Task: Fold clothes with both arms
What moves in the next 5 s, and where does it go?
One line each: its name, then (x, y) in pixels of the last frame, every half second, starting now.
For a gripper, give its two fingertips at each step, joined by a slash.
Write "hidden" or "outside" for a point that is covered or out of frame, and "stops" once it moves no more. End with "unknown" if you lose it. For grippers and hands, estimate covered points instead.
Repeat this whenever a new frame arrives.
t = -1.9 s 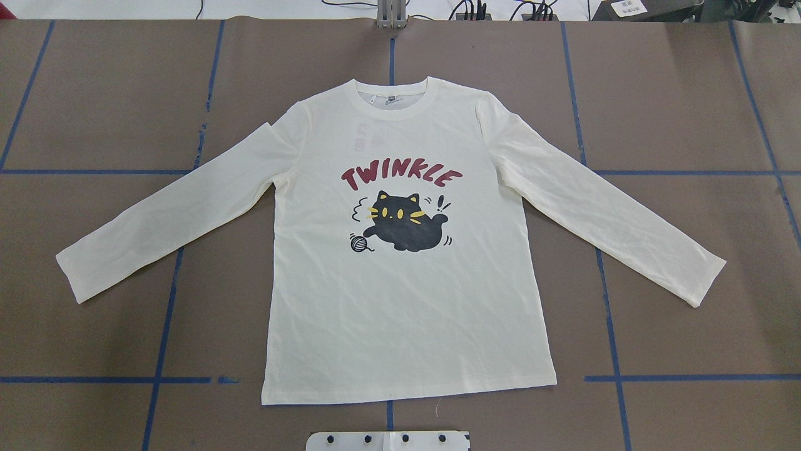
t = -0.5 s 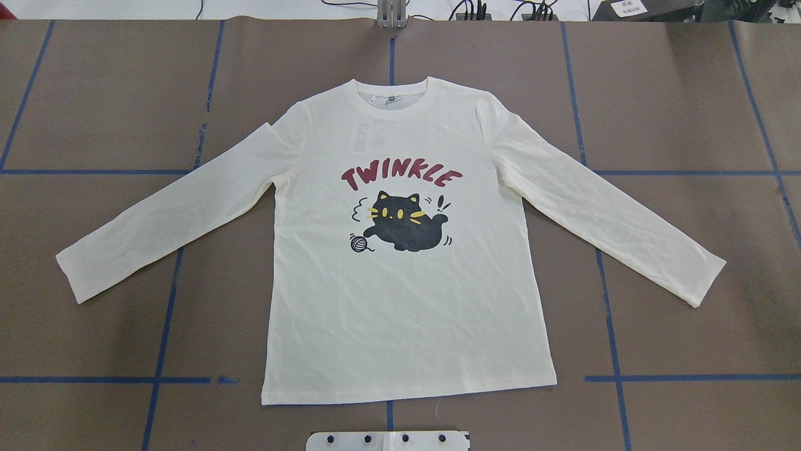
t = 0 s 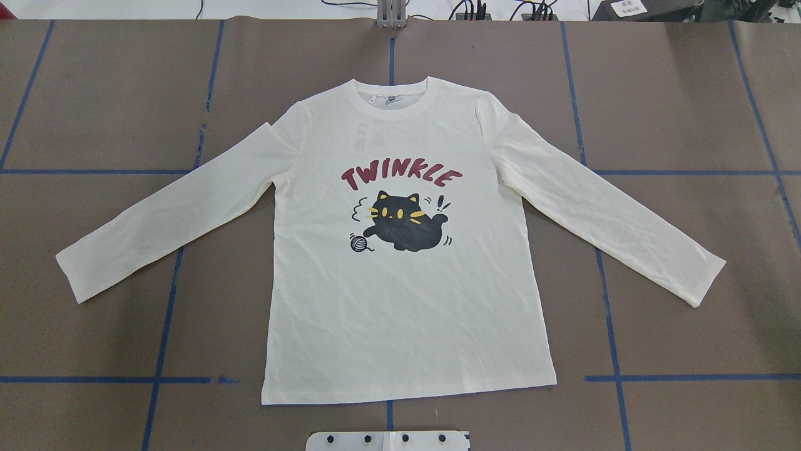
white long-sleeve cat shirt: (397, 238) (397, 238) (397, 238) (397, 238) (397, 238) (397, 238) (397, 238) (396, 238) (392, 237) (383, 238) (376, 240)
robot's right gripper: outside (787, 190)/outside (729, 228)/(766, 227) (711, 250)/(740, 249) (710, 257)/(736, 256) (707, 262)/(729, 261) (713, 260)/(714, 260) (697, 249)/(698, 249) (643, 202)/(643, 202) (525, 126)/(526, 126) (401, 90)/(402, 90)

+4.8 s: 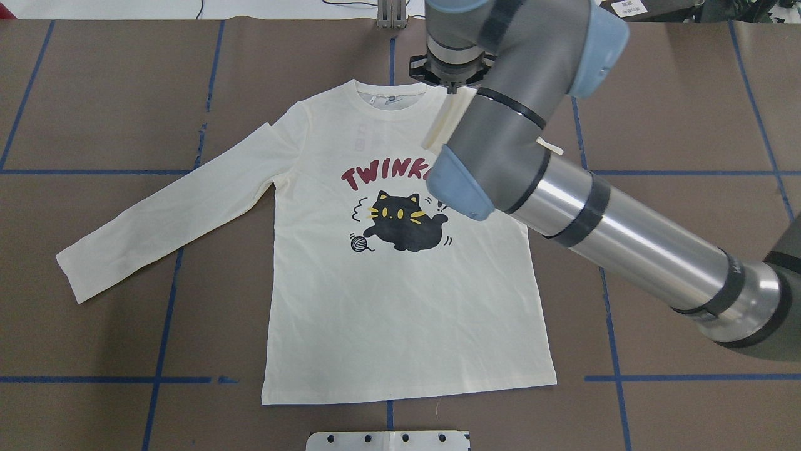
robot's left gripper: outside outside outside outside outside outside outside outside outside/(13, 241) (31, 252)/(63, 280) (60, 281)/(89, 307)
robot's right gripper: (451, 91)/(451, 91) (353, 123)/(354, 123) (309, 146)/(310, 146) (284, 146)/(285, 146) (267, 140)/(293, 141) (277, 102)/(327, 109) (413, 67)/(466, 67) (574, 70)/(624, 60) (676, 106)/(725, 93) (705, 130)/(755, 118) (710, 135)/(761, 123)

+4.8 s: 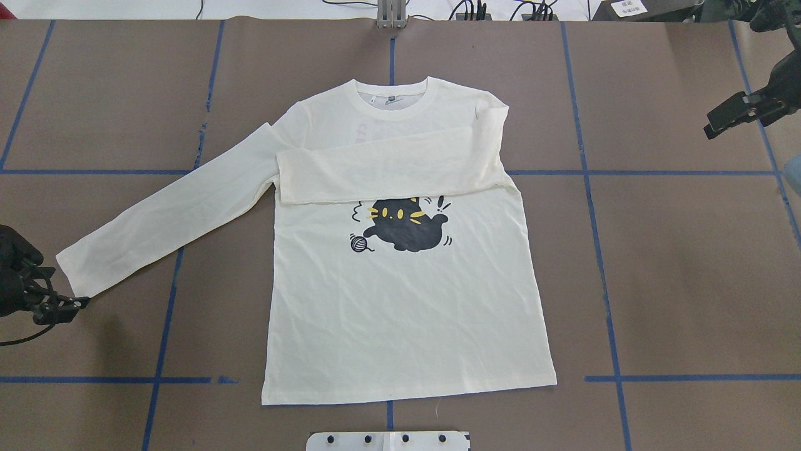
white long-sleeve cat shirt: (373, 243) (373, 243) (373, 243) (373, 243) (373, 243) (373, 243) (374, 243) (378, 243) (383, 243) (388, 243) (393, 245)
robot's left gripper: (54, 274)/(85, 301) (63, 284)/(89, 307) (69, 288)/(87, 303) (70, 289)/(86, 303) (71, 290)/(86, 303) (79, 295)/(82, 297) (84, 290)/(84, 290) (83, 273)/(83, 273) (126, 217)/(126, 217) (209, 152)/(209, 152) (312, 87)/(313, 87)

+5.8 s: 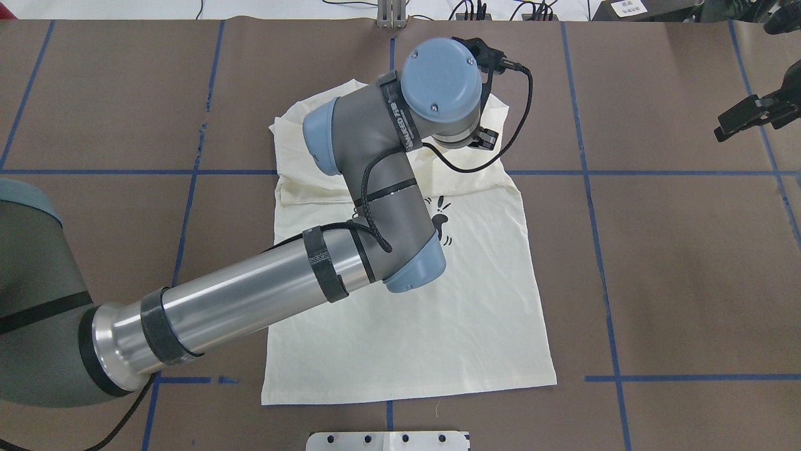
robot's left gripper: (457, 138)/(458, 139) (472, 170)/(473, 170) (477, 174)/(486, 178) (423, 132)/(468, 144) (307, 98)/(349, 118) (210, 78)/(248, 106) (192, 78)/(228, 107) stops
robot's right gripper: (719, 136)/(770, 124) (719, 136)/(771, 124) (717, 133)/(769, 121) (681, 118)/(730, 102) (570, 124)/(619, 108) (458, 142)/(505, 131) (414, 154)/(452, 145) (419, 167)/(448, 159) (425, 173)/(449, 166) (431, 173)/(450, 167) (434, 170)/(442, 168)

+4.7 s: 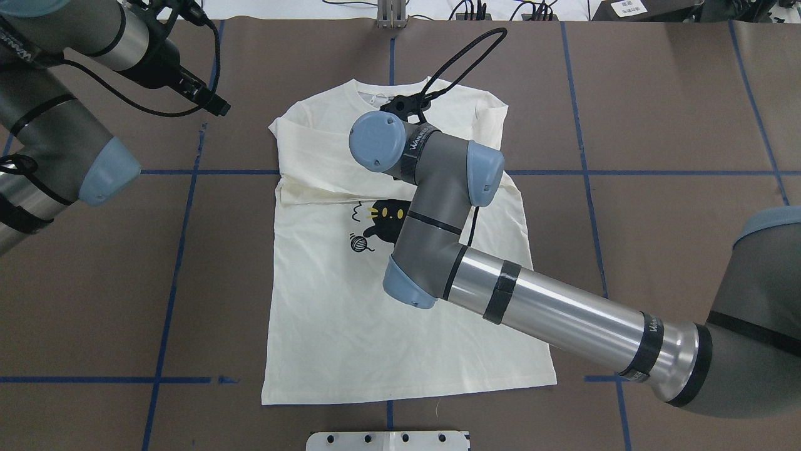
robot's left gripper: (190, 83)/(226, 111) (190, 83)/(226, 111) (190, 83)/(226, 111) (191, 84)/(226, 111) (194, 84)/(231, 110) (196, 83)/(232, 109) (196, 83)/(233, 108) (196, 83)/(233, 107) (185, 125)/(228, 139) (205, 233)/(251, 234) (253, 336)/(290, 326)
robot's right gripper: (432, 172)/(449, 168) (431, 169)/(439, 167) (426, 170)/(443, 166) (434, 169)/(439, 168) (452, 156)/(452, 156) (490, 147)/(490, 147) (504, 140)/(505, 140) (472, 141)/(496, 133) (464, 167)/(510, 166) (477, 248)/(526, 258) (476, 315)/(522, 331)

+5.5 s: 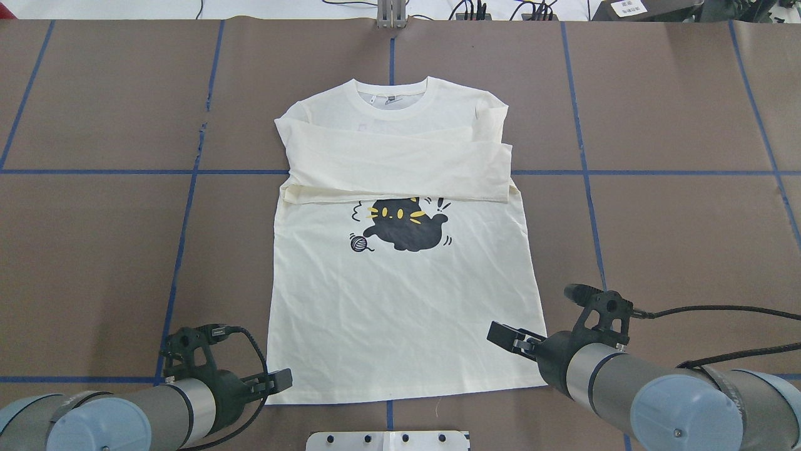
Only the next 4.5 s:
robot's left gripper: (257, 382)/(290, 375) (256, 395)/(285, 389) (261, 396)/(285, 391) (264, 396)/(283, 392) (262, 396)/(280, 392) (267, 396)/(276, 394) (271, 395)/(272, 395) (277, 394)/(278, 394) (276, 384)/(277, 384) (274, 375)/(275, 375)
robot's right gripper: (493, 327)/(538, 342) (493, 328)/(540, 343) (493, 330)/(539, 344) (493, 331)/(539, 345) (492, 331)/(539, 345) (493, 331)/(539, 346) (492, 333)/(539, 347) (508, 345)/(551, 359) (535, 358)/(574, 372) (539, 371)/(572, 383)

